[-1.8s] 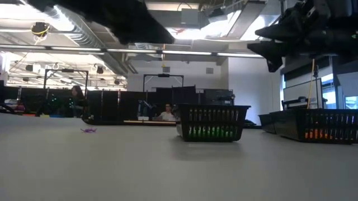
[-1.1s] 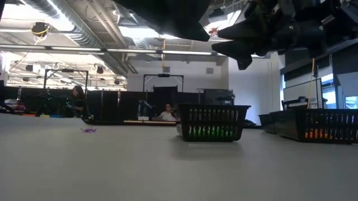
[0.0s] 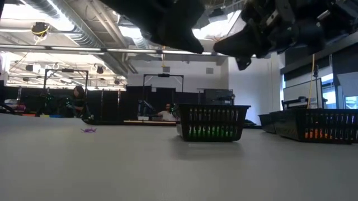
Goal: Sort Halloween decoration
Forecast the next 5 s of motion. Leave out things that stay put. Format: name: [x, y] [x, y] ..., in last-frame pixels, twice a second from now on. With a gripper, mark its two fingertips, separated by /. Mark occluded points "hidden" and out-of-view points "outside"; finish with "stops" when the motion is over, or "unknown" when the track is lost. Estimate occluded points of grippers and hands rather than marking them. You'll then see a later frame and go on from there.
orange toy spider: [220, 41] [265, 85] [285, 104] [296, 97] [312, 102] [315, 134] stops
purple toy spider: [89, 131] [89, 131] [89, 131] [89, 131] [89, 131] [89, 131] [89, 131] [89, 131] [94, 126] [130, 84] [180, 29]
robot's left gripper: [198, 49]/[202, 49] [173, 65]/[176, 62] [160, 80]/[162, 76] [157, 85]/[159, 81] [158, 86]/[160, 83] [139, 91]/[142, 88] [97, 109]/[104, 108] [88, 125]/[94, 126] [83, 134]/[86, 136] [135, 96]/[135, 96] [183, 14]/[183, 14]
robot's right gripper: [214, 48]/[214, 49] [269, 85]/[268, 85] [286, 111]/[286, 111] [297, 89]/[296, 89] [309, 90]/[308, 92] [293, 66]/[289, 74] [280, 50]/[278, 57] [281, 50]/[278, 57] [281, 52]/[279, 58] [277, 50]/[277, 56] [256, 18]/[252, 30]

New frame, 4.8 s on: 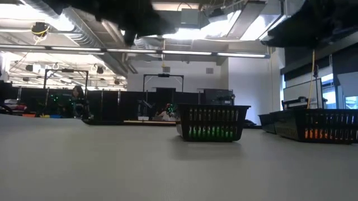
purple toy spider: [175, 31] [188, 27] [195, 28] [192, 28] [191, 26] [221, 45] [267, 74] hidden hidden hidden hidden
robot's left gripper: [176, 33]/[176, 33] [186, 24]/[186, 24] [194, 28]/[194, 28] [194, 28]/[194, 28] [193, 36]/[194, 32] [169, 40]/[173, 32] [152, 45]/[155, 39] [153, 44]/[156, 37] [141, 6]/outside [49, 40]/[35, 21] outside
robot's right gripper: [269, 35]/[268, 44] [228, 6]/[224, 21] [189, 8]/[187, 23] [186, 16]/[186, 23] [186, 22]/[186, 22] [210, 42]/[210, 42] [269, 72]/[269, 72] [278, 81]/[282, 82] [270, 68]/[271, 75] [269, 61]/[269, 69] [269, 61]/[269, 69]

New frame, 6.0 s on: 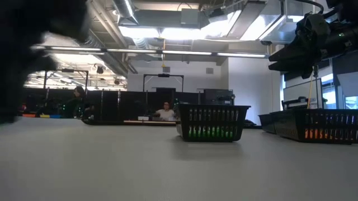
orange toy spider: [315, 134] [315, 134] [315, 134] [315, 134] [315, 134] [315, 134] [315, 134] [320, 134] stops
green toy spider: hidden hidden hidden hidden hidden hidden hidden hidden [123, 51] [190, 67] [225, 113]
robot's left gripper: [4, 120]/[3, 120] [195, 27]/[195, 26] [209, 71]/[212, 68] [114, 65]/[114, 61] outside outside outside outside [121, 53]/[121, 53] [213, 46]/[214, 46] [222, 84]/[224, 81]

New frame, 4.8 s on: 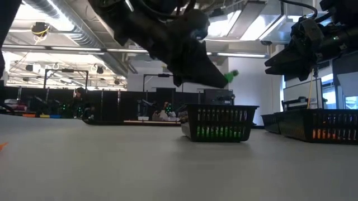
green toy spider: [230, 77] [223, 132] stops
orange toy spider: [1, 147] [1, 147] [1, 147] [1, 147] [1, 146] [13, 136] [44, 112] [166, 17] [189, 12] [212, 6] [227, 5]
robot's left gripper: [224, 83]/[225, 82] [196, 60]/[198, 54] [125, 24]/[121, 14] [31, 108]/[15, 106] outside [0, 152]/outside [61, 110]/[61, 110] [175, 7]/[175, 7] outside outside outside
robot's right gripper: [265, 65]/[266, 72] [265, 65]/[266, 72] [265, 65]/[266, 72] [265, 64]/[266, 72] [265, 64]/[265, 71] [265, 64]/[265, 71] [265, 64]/[266, 71] [266, 49]/[262, 59] [255, 27]/[245, 41] [236, 10]/[224, 25] outside/[215, 13]

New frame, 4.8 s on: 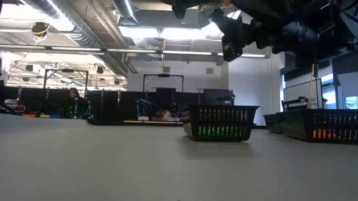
orange toy spider: [226, 3] [228, 7] [226, 17] [238, 43] [282, 86] [304, 111] [319, 127] [326, 133] stops
robot's left gripper: outside outside outside [190, 17]/[190, 17] [162, 45]/[162, 45] [146, 62]/[146, 62] [59, 74]/[57, 72] outside outside outside [113, 63]/[113, 63]
robot's right gripper: [230, 0]/[213, 18] outside/[214, 14] [221, 10]/[220, 11] [230, 30]/[229, 32] [281, 90]/[280, 90] [291, 100]/[291, 103] [258, 67]/[258, 73] [258, 67]/[257, 72] [254, 76]/[253, 81] [247, 77]/[247, 82] [235, 53]/[232, 62]

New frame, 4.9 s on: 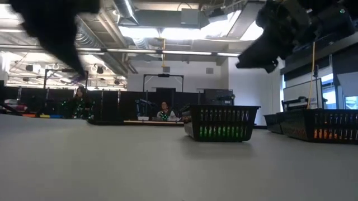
purple toy spider: [78, 79] [149, 46] [207, 21] [209, 31] [210, 36] [228, 54] [272, 75] hidden hidden hidden hidden
robot's left gripper: [86, 79]/[86, 79] [186, 15]/[186, 15] [209, 19]/[209, 19] [212, 26]/[212, 26] [211, 27]/[213, 23] [172, 19]/[175, 14] [152, 24]/[156, 19] [155, 39]/[160, 35] [132, 61]/[133, 56] outside outside
robot's right gripper: [239, 61]/[238, 68] [218, 41]/[211, 52] [206, 28]/[201, 41] [204, 31]/[202, 36] [204, 35]/[204, 36] [222, 58]/[222, 59] [271, 79]/[271, 80] [278, 80]/[285, 84] [274, 45]/[271, 60] [277, 35]/[271, 51] [277, 35]/[271, 50]

